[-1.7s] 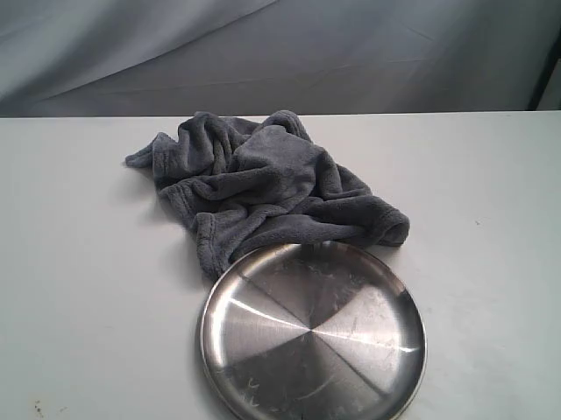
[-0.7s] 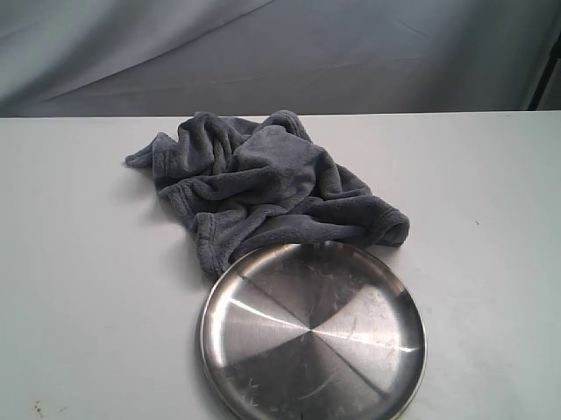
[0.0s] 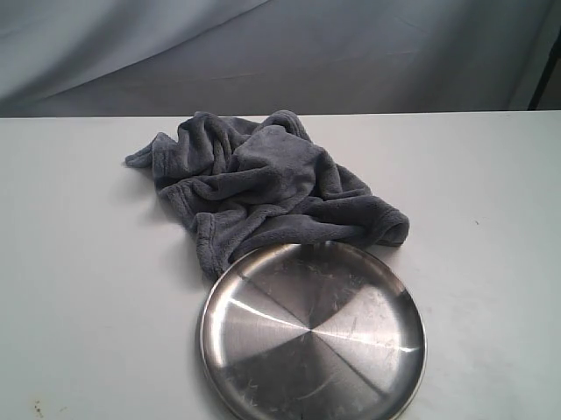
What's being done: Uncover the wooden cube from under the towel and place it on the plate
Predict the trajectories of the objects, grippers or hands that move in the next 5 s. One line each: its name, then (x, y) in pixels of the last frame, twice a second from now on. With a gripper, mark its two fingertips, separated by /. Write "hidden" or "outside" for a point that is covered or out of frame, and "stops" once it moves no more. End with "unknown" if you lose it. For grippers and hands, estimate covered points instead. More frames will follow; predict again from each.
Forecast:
robot's left gripper: outside outside (18, 223)/(18, 223) (120, 250)/(120, 250) (181, 245)/(182, 246) (223, 215)/(246, 231) (279, 186)/(314, 203) (375, 191)/(412, 234) (375, 189)/(419, 236) (367, 213)/(399, 252) (385, 222)/(387, 225)

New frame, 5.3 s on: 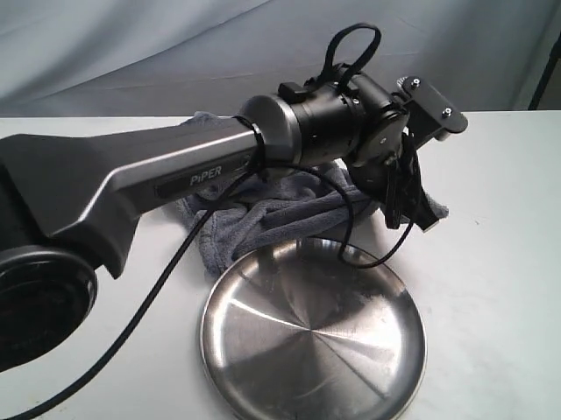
grey towel: (265, 187) (256, 180) (244, 174) (240, 169) (234, 162) (221, 147) (203, 138) (175, 173) (154, 199) (146, 214) (147, 218)
robot's left gripper: (392, 193)/(394, 195) (374, 135)/(376, 137) (323, 100)/(326, 102) (309, 73)/(312, 74) (251, 52)/(254, 54) (191, 32)/(194, 34) (143, 25)/(146, 26) (90, 69)/(93, 70) (30, 150)/(33, 152) outside (3, 232)/(9, 235)

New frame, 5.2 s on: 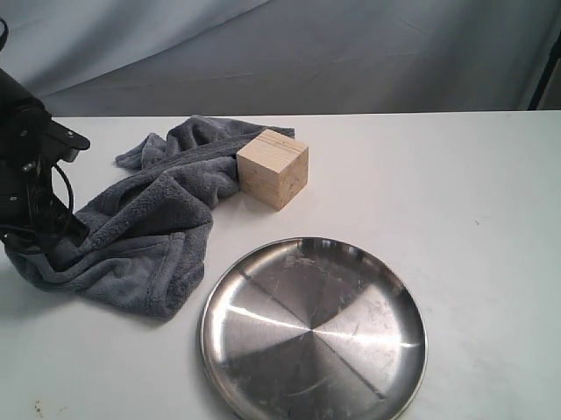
robot's left gripper: (10, 225)/(36, 239) outside/(49, 255) outside/(38, 238) (26, 218)/(27, 218) (107, 198)/(107, 198) (230, 214)/(230, 214) (315, 212)/(315, 212) (322, 176)/(323, 176) (269, 151)/(269, 152) (252, 135)/(297, 154) (254, 110)/(309, 135)

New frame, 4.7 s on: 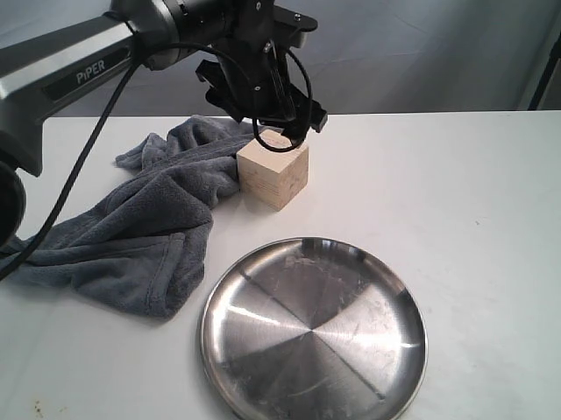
robot's left gripper: (248, 122)/(302, 147) (251, 93)/(314, 123) (256, 110)/(315, 139) (245, 105)/(305, 131) (256, 117)/(313, 143) (257, 131)/(313, 158) (258, 135)/(312, 163) (252, 136)/(307, 165) (253, 137)/(307, 165) (253, 136)/(307, 166) (256, 162)/(306, 191)

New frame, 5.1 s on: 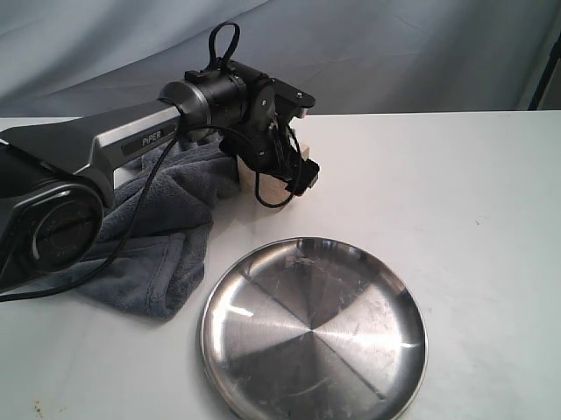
wooden cube: (273, 169) (274, 170) (274, 170) (274, 170) (274, 170) (276, 170) (276, 170) (275, 159) (274, 142) (297, 156) (321, 146)
robot's left gripper: (255, 165)/(305, 195) (255, 170)/(304, 200) (255, 170)/(304, 200) (255, 170)/(304, 200) (255, 170)/(304, 200) (257, 172)/(300, 197) (255, 171)/(298, 196) (253, 156)/(296, 181) (252, 143)/(298, 167) (276, 153)/(321, 181) (302, 135)/(349, 166)

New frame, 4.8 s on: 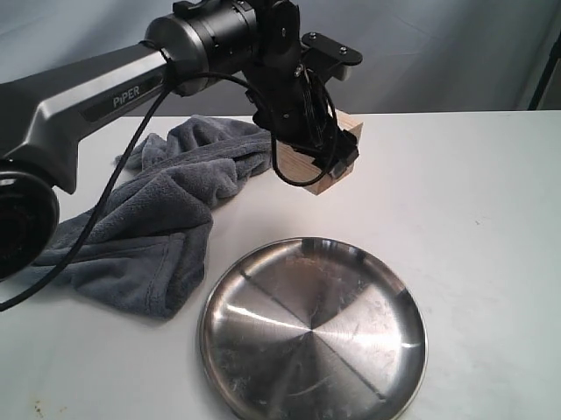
wooden cube: (317, 147) (327, 145) (336, 139) (333, 134) (315, 174) (326, 241) (330, 291) (302, 295) (300, 303) (298, 309) (296, 306)
robot's left gripper: (295, 144)/(340, 175) (310, 126)/(360, 156) (312, 145)/(357, 179) (317, 125)/(365, 160) (291, 167)/(335, 208) (315, 229)/(352, 284) (314, 271)/(349, 338) (285, 277)/(323, 344) (282, 295)/(318, 359) (282, 285)/(323, 353) (282, 277)/(328, 348)

